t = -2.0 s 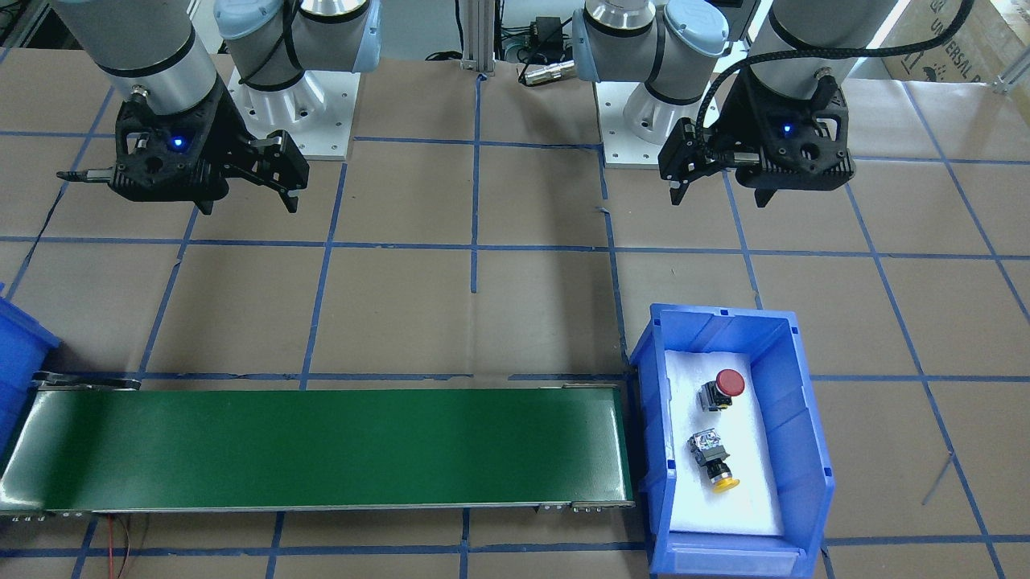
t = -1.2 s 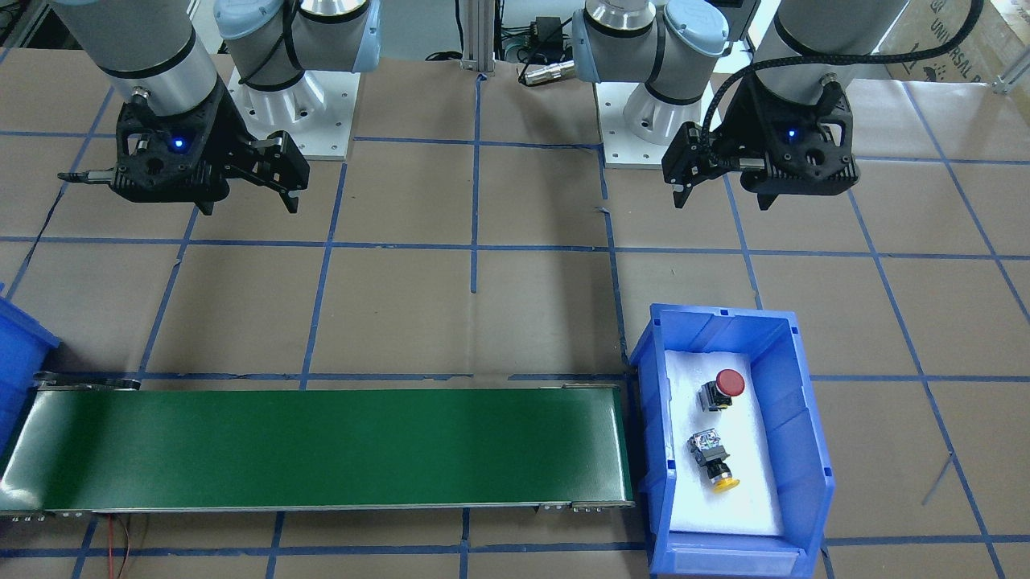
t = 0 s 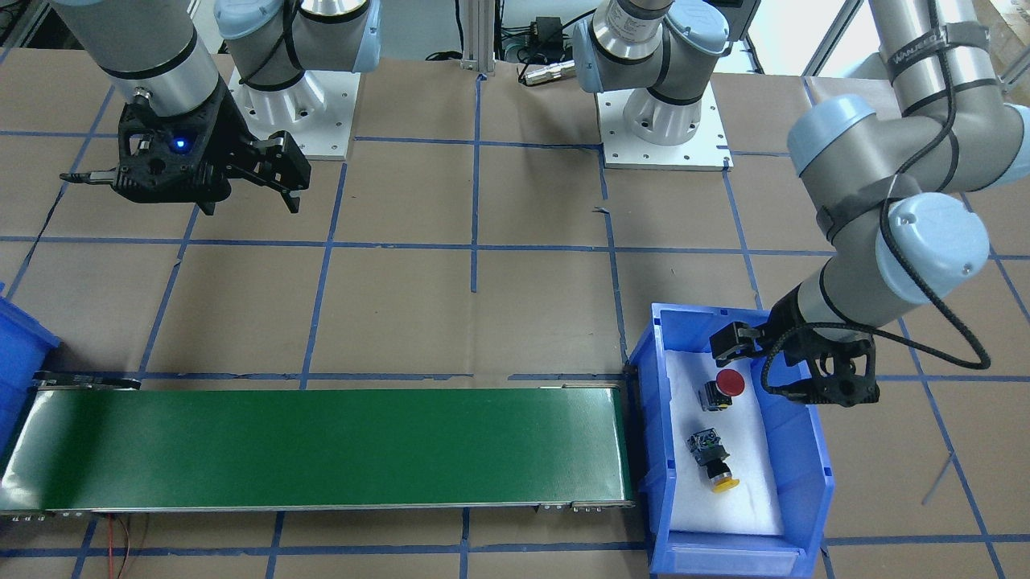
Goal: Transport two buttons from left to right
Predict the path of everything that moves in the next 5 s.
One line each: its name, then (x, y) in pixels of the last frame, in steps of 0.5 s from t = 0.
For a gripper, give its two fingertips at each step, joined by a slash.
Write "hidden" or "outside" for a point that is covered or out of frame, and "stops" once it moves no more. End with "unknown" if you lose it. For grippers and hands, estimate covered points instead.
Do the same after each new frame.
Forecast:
red push button: (723, 389) (723, 389) (723, 389) (723, 389) (723, 389) (723, 389) (721, 384) (716, 361) (687, 356) (634, 371) (604, 401)
robot's left gripper: (783, 356)/(720, 356) (734, 382)/(676, 383) (737, 389)/(677, 387) (744, 388)/(682, 385) (748, 387)/(689, 385) (741, 381)/(691, 381) (733, 381)/(706, 381) (736, 350)/(708, 350) (689, 339)/(657, 334) (629, 387)/(598, 379) (601, 422)/(571, 416)

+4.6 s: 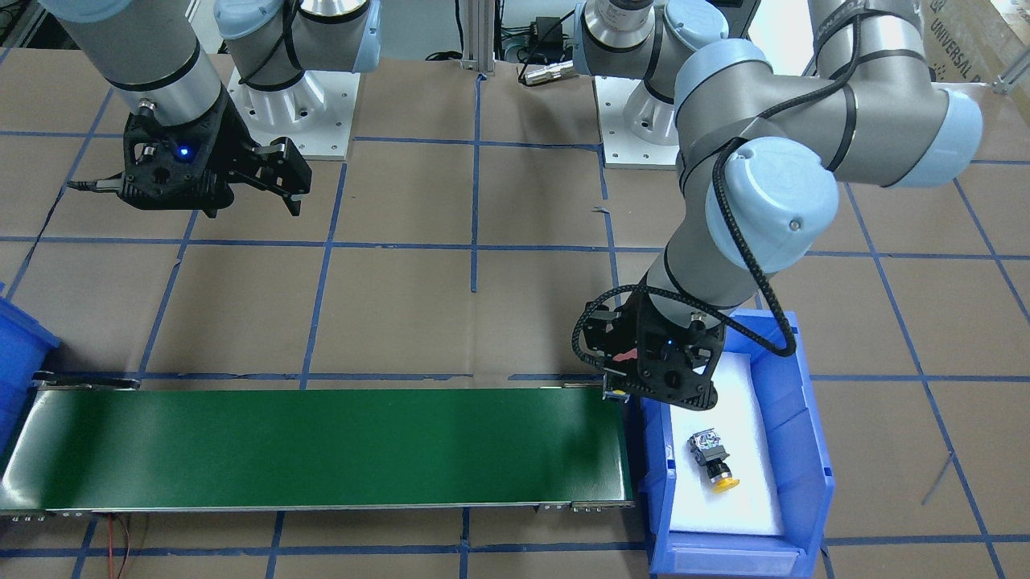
red push button: (621, 375) (598, 409) (578, 434) (568, 431) (557, 428) (548, 428) (538, 428) (528, 428) (518, 429) (508, 429) (497, 429)
robot's left gripper: (621, 402)/(591, 394) (598, 423)/(569, 418) (596, 421)/(565, 418) (619, 421)/(556, 414) (697, 416)/(628, 417) (765, 403)/(700, 413) (767, 407)/(708, 422) (733, 416)/(681, 431) (726, 428)/(675, 443) (727, 432)/(677, 443) (733, 434)/(685, 444)

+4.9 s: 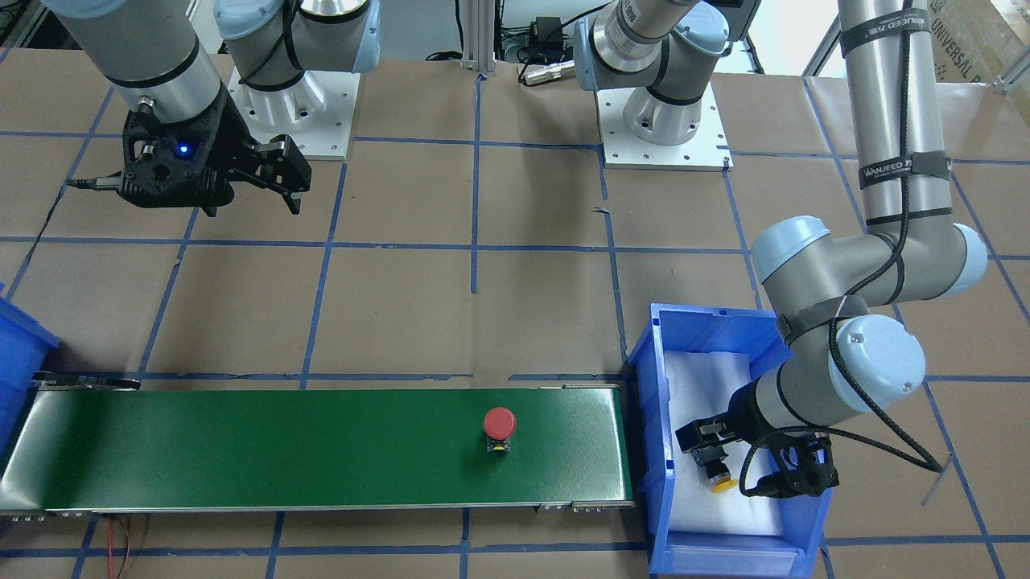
red push button: (499, 429) (488, 429) (478, 429) (467, 429) (456, 429) (445, 429) (435, 429) (425, 430) (415, 430) (406, 431) (397, 431)
yellow push button: (713, 458) (715, 459) (717, 460) (727, 438) (741, 405) (702, 392) (638, 389) (593, 396) (581, 421) (572, 437) (567, 437)
robot's left gripper: (732, 434)/(684, 444) (732, 436)/(688, 446) (721, 441)/(693, 447) (723, 442)/(699, 447) (740, 402)/(715, 407) (723, 348)/(694, 352) (655, 339)/(624, 337) (598, 382)/(568, 378) (589, 410)/(560, 408) (587, 417)/(559, 416) (591, 418)/(553, 417)
robot's right gripper: (296, 210)/(219, 212) (297, 210)/(220, 212) (298, 210)/(221, 212) (299, 210)/(222, 212) (298, 211)/(222, 212) (298, 210)/(222, 212) (298, 210)/(222, 212) (298, 210)/(222, 212) (298, 210)/(222, 212) (298, 213)/(221, 215) (306, 264)/(224, 268)

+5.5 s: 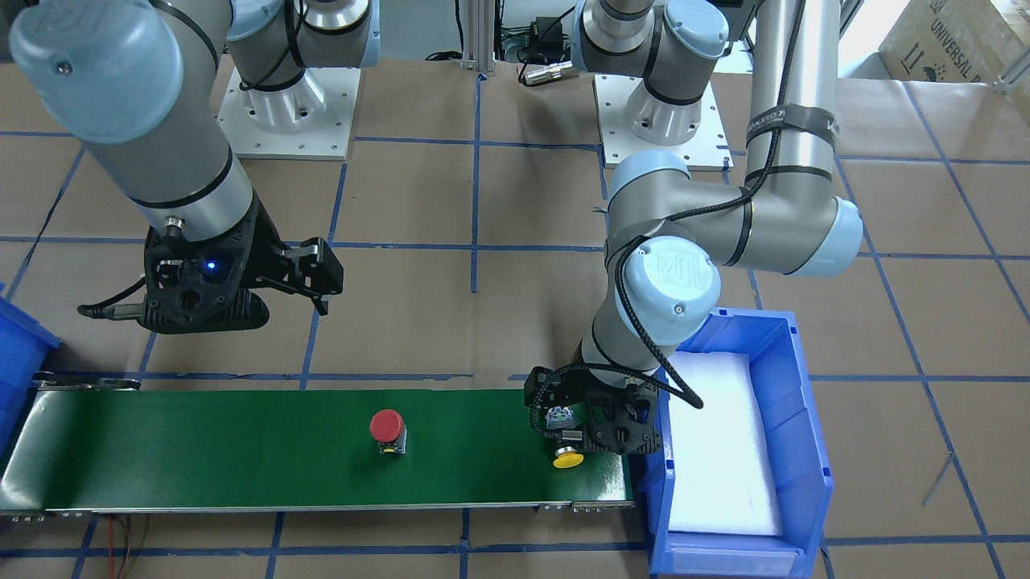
red push button: (388, 431) (375, 432) (363, 432) (353, 433) (344, 433) (334, 433) (327, 433) (318, 431) (306, 426) (294, 421) (309, 410)
yellow push button: (563, 437) (551, 437) (538, 436) (529, 436) (521, 436) (511, 436) (504, 436) (494, 436) (482, 437) (469, 437) (456, 437)
robot's left gripper: (612, 401)/(547, 395) (666, 299)/(595, 292) (734, 201)/(658, 198) (747, 184)/(669, 182) (738, 201)/(663, 197) (732, 203)/(657, 198) (747, 203)/(672, 201) (759, 204)/(685, 204) (761, 203)/(686, 203) (760, 203)/(686, 203) (751, 201)/(678, 203)
robot's right gripper: (328, 325)/(245, 330) (340, 368)/(263, 373) (348, 382)/(273, 387) (355, 389)/(282, 393) (355, 390)/(283, 394) (358, 398)/(287, 403) (358, 407)/(287, 413) (336, 419)/(266, 426) (296, 432)/(262, 435) (281, 430)/(247, 432) (325, 401)/(290, 403)

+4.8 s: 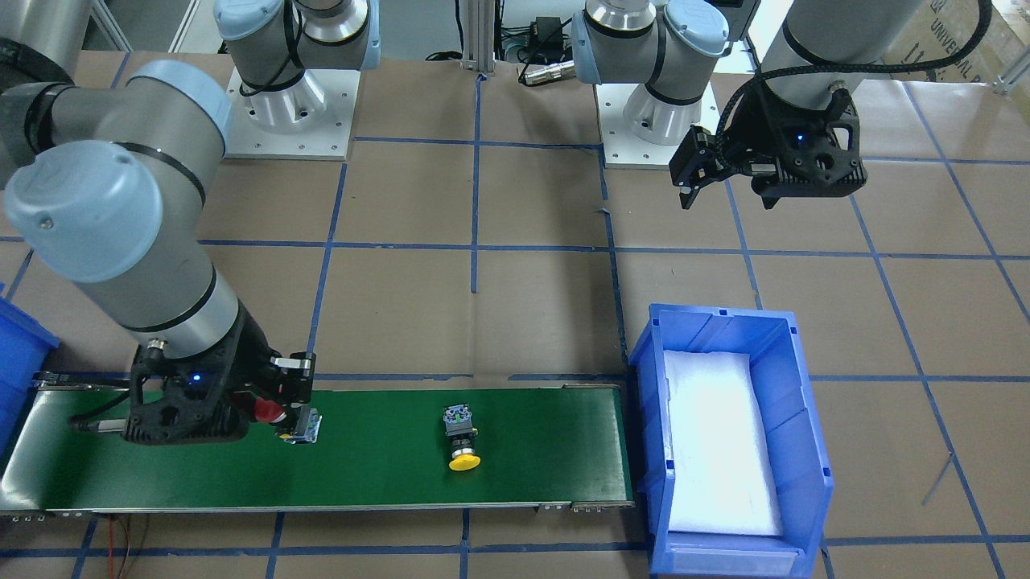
red push button: (288, 418) (309, 404) (179, 404) (100, 404) hidden hidden hidden hidden hidden hidden hidden
yellow push button: (462, 437) (450, 437) (442, 437) (432, 437) (418, 437) (407, 437) (397, 437) (386, 437) (375, 438) (364, 438) (354, 439)
robot's left gripper: (760, 203)/(686, 204) (736, 198)/(662, 200) stops
robot's right gripper: (294, 414)/(258, 416) (328, 399)/(292, 401) (145, 398)/(104, 403) outside outside outside outside outside outside outside outside

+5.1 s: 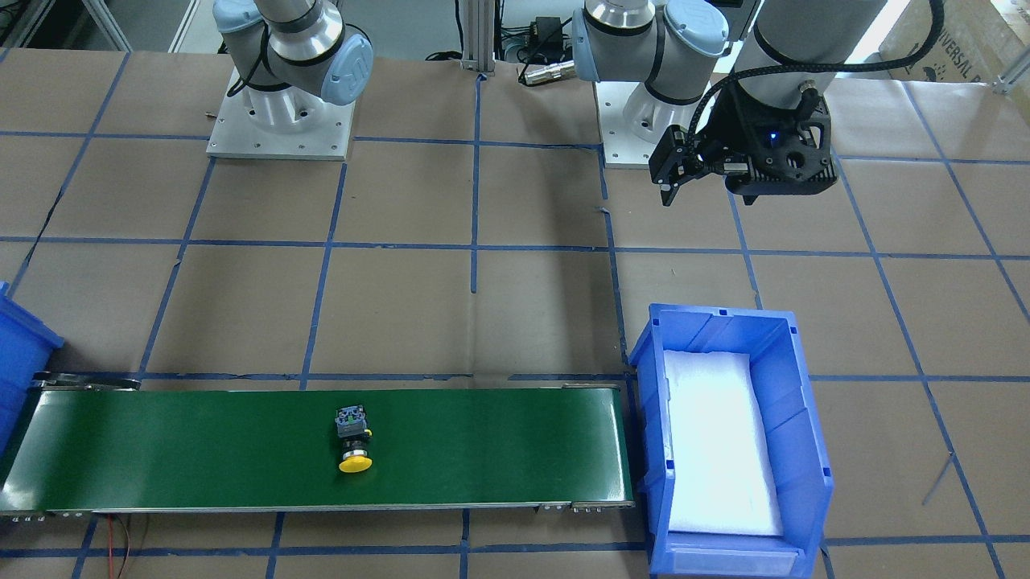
yellow push button: (352, 439) (343, 439) (334, 439) (322, 439) (308, 439) (299, 440) (283, 438) (236, 426) (190, 415) (159, 407) hidden
robot's right gripper: outside (31, 346)/outside (176, 390)/(82, 404) (264, 410)/(182, 417) (290, 430)/(210, 435) (315, 436)/(242, 442) (325, 438)/(254, 445) (291, 433)/(236, 436) (271, 426)/(239, 427) (119, 382)/(82, 382) outside

